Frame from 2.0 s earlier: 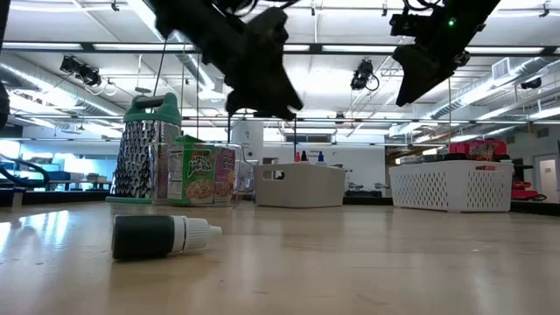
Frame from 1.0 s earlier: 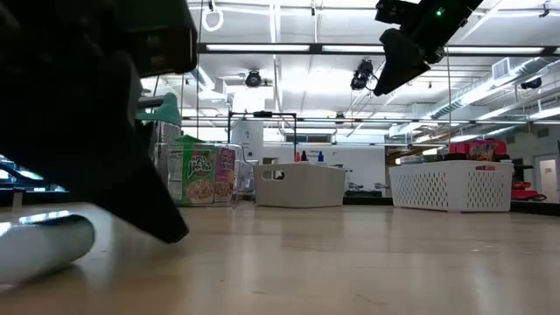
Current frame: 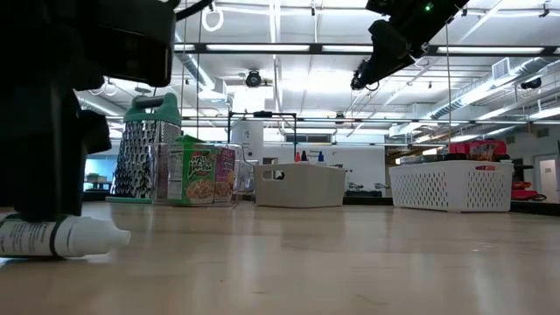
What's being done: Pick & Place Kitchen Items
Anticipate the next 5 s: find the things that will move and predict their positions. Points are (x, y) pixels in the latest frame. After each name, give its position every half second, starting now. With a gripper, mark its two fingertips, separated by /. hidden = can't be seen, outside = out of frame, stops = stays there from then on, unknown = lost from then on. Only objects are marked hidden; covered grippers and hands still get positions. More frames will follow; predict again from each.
small dark green bottle with white cap: (49, 237) (46, 247) (61, 244) (195, 203) (275, 179) hidden hidden hidden hidden hidden hidden
robot's left gripper: (66, 226)/(47, 211) (61, 247)/outside (110, 259)/(60, 278) (218, 212)/(217, 219) (309, 152)/(315, 155) (301, 143)/(308, 143) (289, 158)/(299, 157) (266, 59)/(272, 54) (181, 48)/(181, 43) (155, 49)/(152, 43) (152, 61)/(147, 55)
robot's right gripper: (360, 84)/(368, 82) (360, 85)/(367, 84) (355, 82)/(362, 82) (358, 85)/(365, 87) (401, 114)/(410, 113) (400, 113)/(408, 112) (396, 111)/(404, 111) (371, 91)/(378, 93) (370, 35)/(356, 45) (416, 35)/(402, 45) (449, 42)/(434, 52)

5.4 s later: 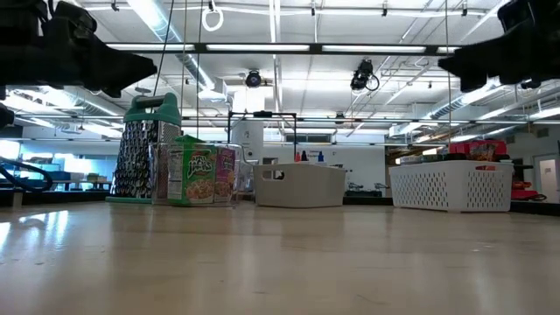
robot's left gripper: (157, 70)/(154, 65) (157, 81)/(154, 76) stops
robot's right gripper: (452, 53)/(438, 62) (455, 71)/(438, 80) (449, 71)/(434, 79) (446, 90)/(433, 95) stops

